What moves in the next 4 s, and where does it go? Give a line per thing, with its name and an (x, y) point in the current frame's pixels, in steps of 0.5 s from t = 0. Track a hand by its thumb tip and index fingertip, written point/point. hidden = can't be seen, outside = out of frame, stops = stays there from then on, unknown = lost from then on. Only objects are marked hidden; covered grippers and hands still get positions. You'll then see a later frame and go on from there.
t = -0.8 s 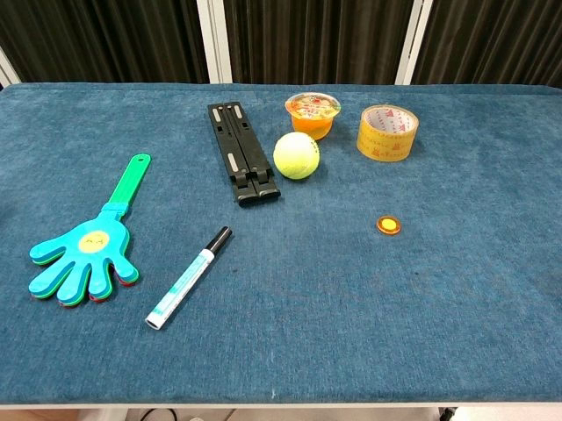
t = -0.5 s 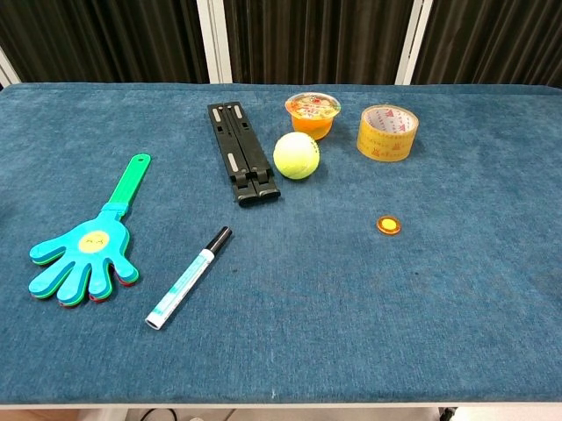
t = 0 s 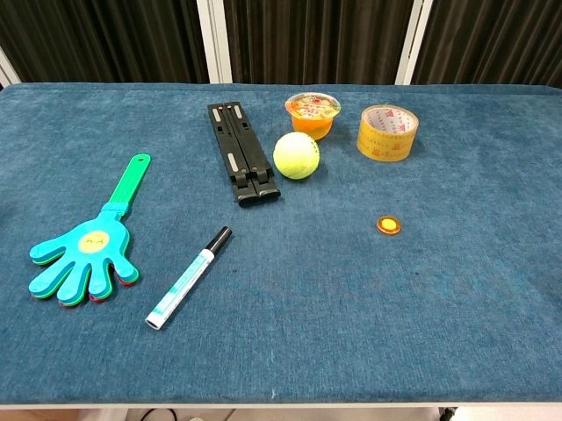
small round orange and yellow magnet: (389, 225) (389, 225) (389, 225) (389, 225) (389, 225) (388, 225) (387, 223) (396, 189) (405, 155)
five-fingered robot hand: outside outside (490, 226)/(467, 162) (424, 224)/(402, 174) (399, 233)/(385, 196) (388, 236)/(381, 211) (385, 236)/(382, 214) (393, 202)/(391, 179) (402, 168)/(400, 144)

